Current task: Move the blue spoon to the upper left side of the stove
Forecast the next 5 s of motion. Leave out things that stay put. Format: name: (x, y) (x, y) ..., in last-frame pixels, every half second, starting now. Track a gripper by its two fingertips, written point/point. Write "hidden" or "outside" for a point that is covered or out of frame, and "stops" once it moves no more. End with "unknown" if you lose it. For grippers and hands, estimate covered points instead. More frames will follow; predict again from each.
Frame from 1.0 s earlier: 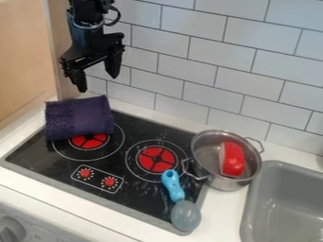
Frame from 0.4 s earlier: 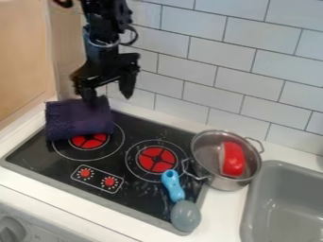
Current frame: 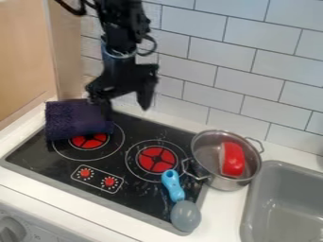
blue-handled spoon with gray bowl: (181, 203) (181, 203) (181, 203) (181, 203) (181, 203) (182, 203) (190, 208) (190, 208) (180, 201) (165, 191) (147, 157)
black robot gripper: (108, 121)/(145, 110) (136, 139)/(178, 131) (152, 158)/(197, 153) (162, 178)/(211, 176) (164, 215)/(210, 210) (168, 214)/(209, 211) (178, 209)/(200, 207) (179, 210)/(201, 208) (170, 204)/(190, 203) (154, 192)/(177, 190) (137, 159)/(157, 157)

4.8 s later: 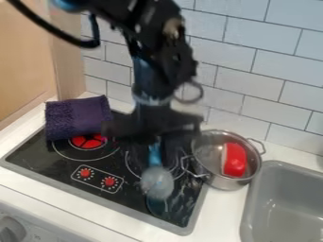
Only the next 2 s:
blue-handled spoon with gray bowl: (156, 170) (133, 138) (111, 105) (90, 96) (80, 104)
black robot gripper: (145, 171)/(167, 169) (123, 141)/(143, 137) (102, 110)/(118, 106) (82, 103)/(97, 97) (71, 110)/(87, 105)

